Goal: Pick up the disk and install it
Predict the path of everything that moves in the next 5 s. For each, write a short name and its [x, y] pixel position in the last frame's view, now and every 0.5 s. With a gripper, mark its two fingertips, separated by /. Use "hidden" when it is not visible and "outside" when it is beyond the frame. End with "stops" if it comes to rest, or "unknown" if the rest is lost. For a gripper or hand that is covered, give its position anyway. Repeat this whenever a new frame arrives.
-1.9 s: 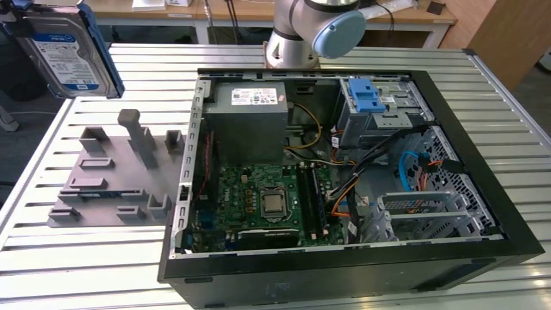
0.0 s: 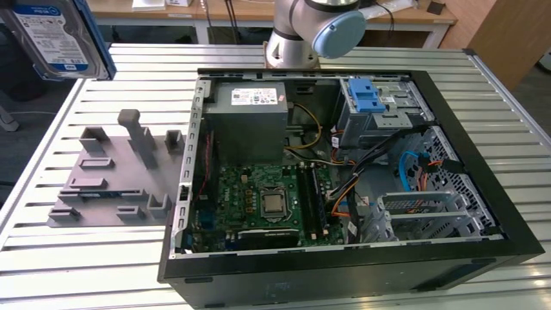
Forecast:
hard disk in blue caddy: [55, 32] [52, 27] [49, 22] [46, 21] [43, 25] [41, 29] [39, 31] [39, 32] [42, 32] [45, 32] [48, 33]
gripper: outside/[6, 9] outside outside outside outside outside outside outside outside outside outside

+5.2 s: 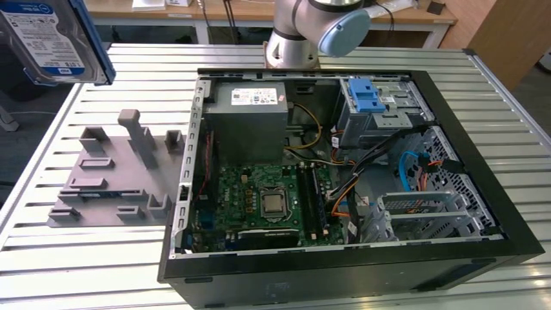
hard disk in blue caddy: [49, 33] [53, 34] [57, 35] [62, 37] [67, 38] [71, 40] [76, 41] [81, 42] [86, 43] [92, 45] [97, 46]
gripper: outside outside outside outside/[4, 10] [22, 0]/[9, 11] [26, 2]/[14, 13] [31, 3]/[19, 14] [36, 4]/[25, 16] [43, 5]/[31, 17] [48, 7]/[37, 18] [54, 8]/[43, 20]

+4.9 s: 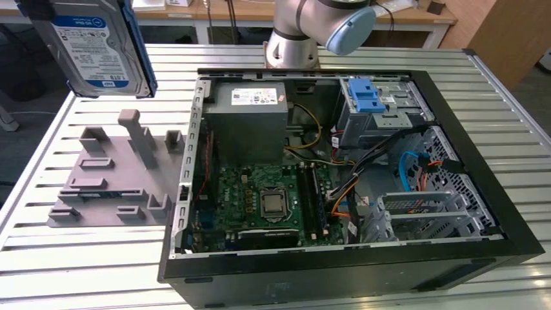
hard disk in blue caddy: [96, 46] [102, 47] [109, 48] [117, 48] [125, 49] [133, 50] [141, 51] [149, 52] [157, 53] [165, 54] [175, 55]
gripper: [53, 8]/[42, 19] [59, 9]/[48, 21] [67, 10]/[56, 22] [76, 11]/[66, 23] [85, 12]/[76, 24] [94, 13]/[85, 25] [102, 14]/[93, 26] [110, 15]/[102, 27] [119, 16]/[112, 29] [129, 18]/[122, 30] [138, 19]/[132, 31]

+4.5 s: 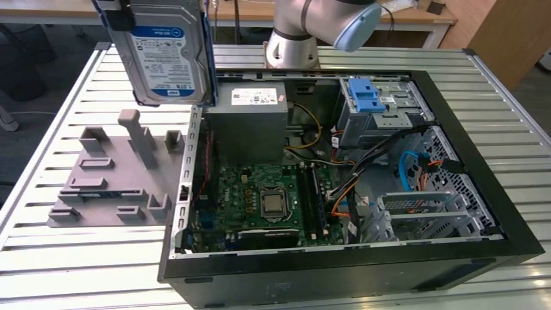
hard disk in blue caddy: [165, 54] [175, 55] [184, 56] [194, 57] [201, 58] [207, 59] [214, 60] [221, 60] [227, 61] [236, 62] [249, 63]
gripper: [129, 18]/[122, 30] [138, 19]/[132, 31] [148, 20]/[142, 32] [159, 21]/[154, 33] [171, 21]/[167, 34] [181, 23]/[177, 35] [186, 24]/[182, 36] [187, 26]/[183, 39] [190, 28]/[187, 41] [203, 28]/[200, 41] [217, 29]/[215, 41]

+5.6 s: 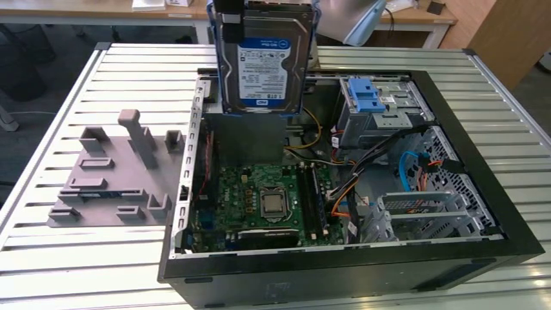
hard disk in blue caddy: [263, 63] [274, 63] [282, 63] [288, 63] [294, 64] [297, 64] [298, 65] [300, 65] [302, 65] [305, 67] [307, 68]
gripper: [233, 29]/[231, 42] [244, 29]/[243, 42] [252, 30]/[252, 42] [260, 30]/[260, 43] [264, 31]/[265, 43] [267, 31]/[267, 44] [268, 32]/[268, 44] [269, 32]/[269, 45] [271, 33]/[272, 45] [275, 34]/[276, 47] [277, 35]/[278, 48]

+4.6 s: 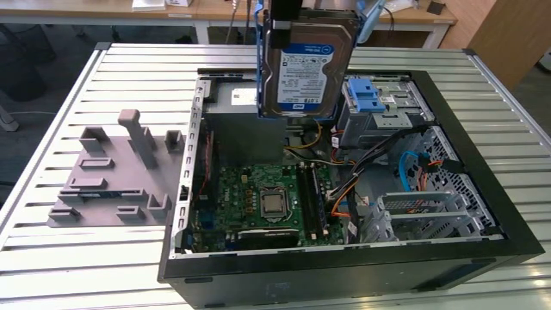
hard disk in blue caddy: [306, 67] [308, 69] [310, 70] [312, 71] [313, 73] [318, 74] [325, 76] [334, 78] [341, 80] [343, 85] [352, 89]
gripper: [275, 34]/[276, 47] [277, 35]/[278, 48] [279, 36]/[280, 49] [281, 37]/[282, 50] [282, 39]/[284, 52] [286, 42]/[287, 55] [295, 43]/[297, 57] [306, 44]/[308, 58] [310, 46]/[313, 60] [313, 51]/[315, 66] [318, 56]/[322, 70]

